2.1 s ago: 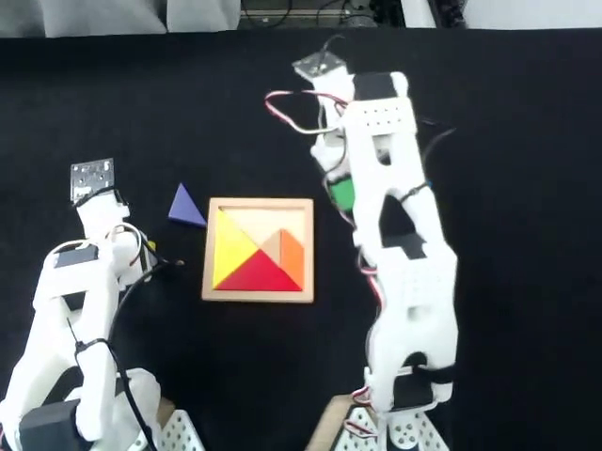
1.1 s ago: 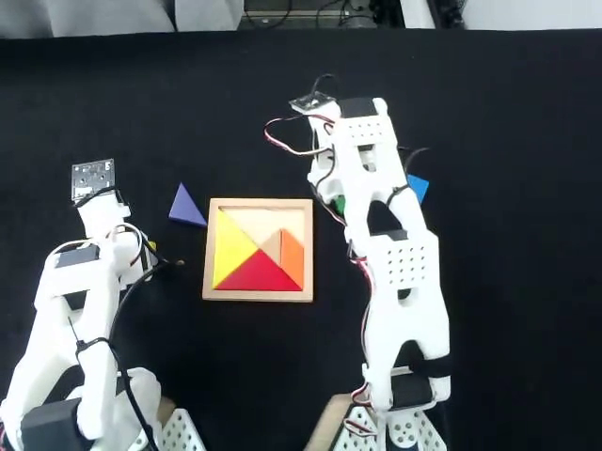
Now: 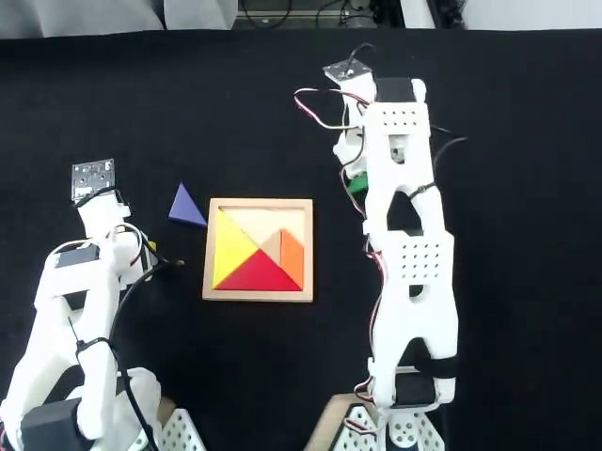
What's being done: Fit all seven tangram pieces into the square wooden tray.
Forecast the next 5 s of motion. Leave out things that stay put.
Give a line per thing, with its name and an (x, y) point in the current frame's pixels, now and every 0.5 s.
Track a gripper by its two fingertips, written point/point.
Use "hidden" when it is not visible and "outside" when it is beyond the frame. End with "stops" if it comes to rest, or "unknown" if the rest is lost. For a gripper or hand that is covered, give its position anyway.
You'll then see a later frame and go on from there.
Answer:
green square piece: (364, 186) (324, 197) (284, 208) (266, 215) (263, 220) (261, 225) stops
right gripper: (353, 188)/(378, 180) (313, 201)/(337, 190) (274, 215)/(296, 200) (256, 223)/(278, 206) (253, 227)/(275, 211) (250, 232)/(272, 215) (250, 232)/(272, 215) (245, 235)/(269, 217) (260, 227)/(281, 213) (275, 219)/(293, 209) (272, 226)/(289, 216)

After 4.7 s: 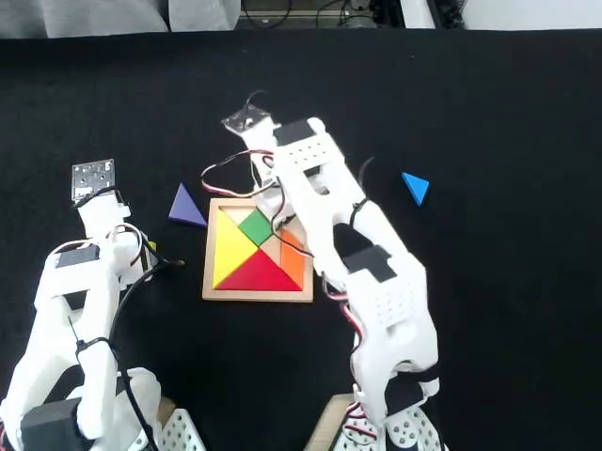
right gripper: (275, 223)/(293, 212) (270, 228)/(287, 218) (261, 218)/(278, 207) (249, 236)/(267, 224) (253, 231)/(271, 219) (245, 221)/(262, 209) (233, 228)/(251, 215) (231, 227)/(248, 215) (240, 215)/(257, 204) (266, 196)/(284, 186) (379, 173)/(400, 168)

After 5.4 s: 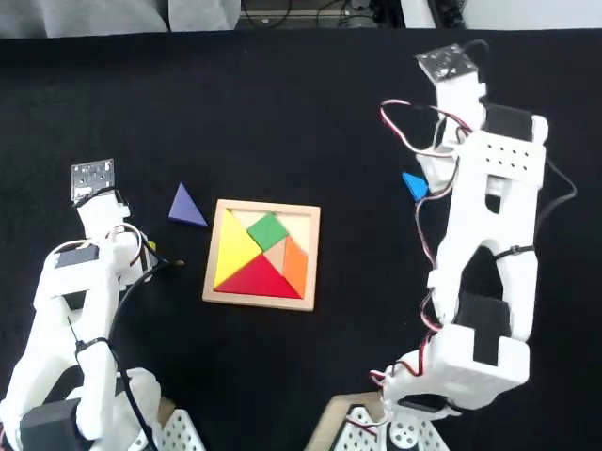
small blue triangle: (417, 186) (413, 184) (406, 181) (394, 176) (394, 176) (403, 190) (439, 214) (446, 221) stops
right gripper: (437, 195)/(459, 195) (425, 199)/(444, 199) (418, 183)/(437, 182) (409, 163)/(428, 161) (386, 171)/(405, 166) (401, 186)/(417, 177) (455, 201)/(468, 189) (500, 219)/(514, 204) (482, 236)/(498, 215) (467, 232)/(483, 210) (453, 229)/(469, 206)

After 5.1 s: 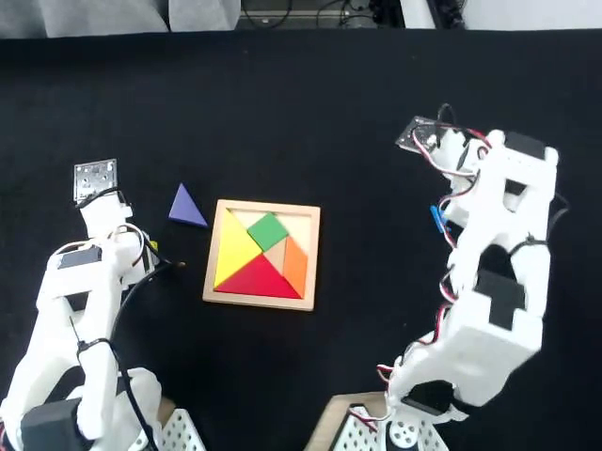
small blue triangle: (446, 221) (445, 220) (444, 219) (444, 218) (429, 208) hidden hidden hidden hidden (246, 217) (246, 217)
right gripper: (451, 228)/(467, 205) (445, 229)/(458, 205) (442, 230)/(451, 208) (443, 228)/(450, 210) (428, 218)/(435, 199) (311, 214)/(315, 195) (258, 220)/(259, 201) (248, 225)/(250, 206) (247, 227)/(249, 205) (269, 204)/(275, 182) (319, 213)/(333, 195)

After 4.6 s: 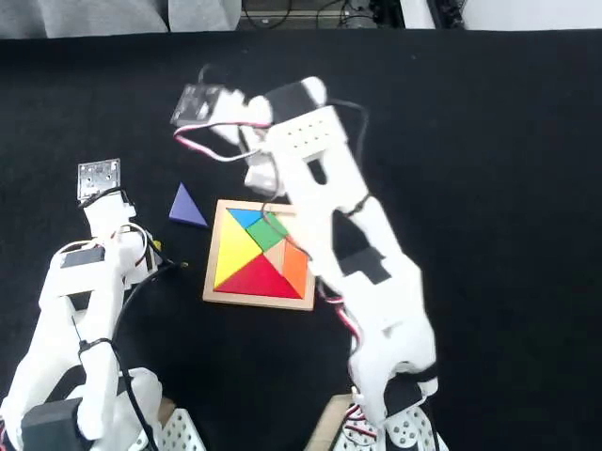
purple triangle: (185, 209) (185, 209) (185, 209) (185, 209) (185, 209) (185, 209) (185, 209) (187, 210) (185, 218) stops
left gripper: (137, 255)/(156, 249) (133, 257)/(153, 251) (139, 246)/(179, 238) (160, 233)/(198, 211) (165, 223)/(199, 200) (165, 221)/(200, 198) (166, 219)/(201, 198) (168, 218)/(201, 198) (167, 224)/(204, 202) (167, 236)/(205, 209) (171, 242)/(204, 213)
right gripper: (275, 198)/(281, 176) (330, 217)/(346, 200) (347, 248)/(365, 233) (348, 255)/(366, 241) stops

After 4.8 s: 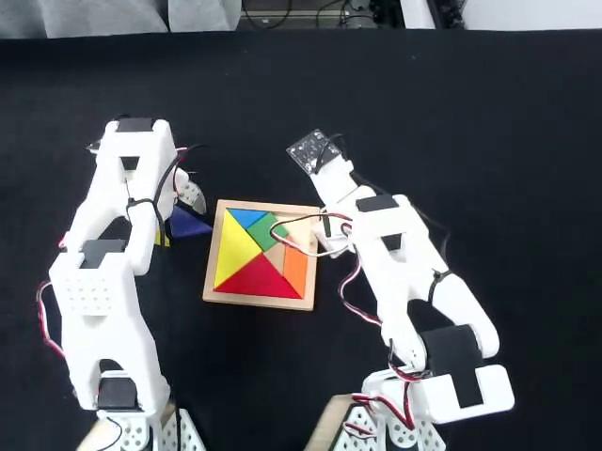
purple triangle: (184, 222) (186, 217) (187, 212) (157, 202) (155, 202) (154, 204) (154, 204) (153, 206) (151, 211) stops
left gripper: (168, 245)/(204, 213) (175, 237)/(205, 211) (182, 228)/(205, 210) (150, 216)/(173, 208) (115, 212)/(150, 204) (133, 215)/(173, 211) (134, 211)/(174, 208) (134, 209)/(173, 205) (131, 214)/(173, 206) (127, 223)/(170, 207) (128, 227)/(171, 209)

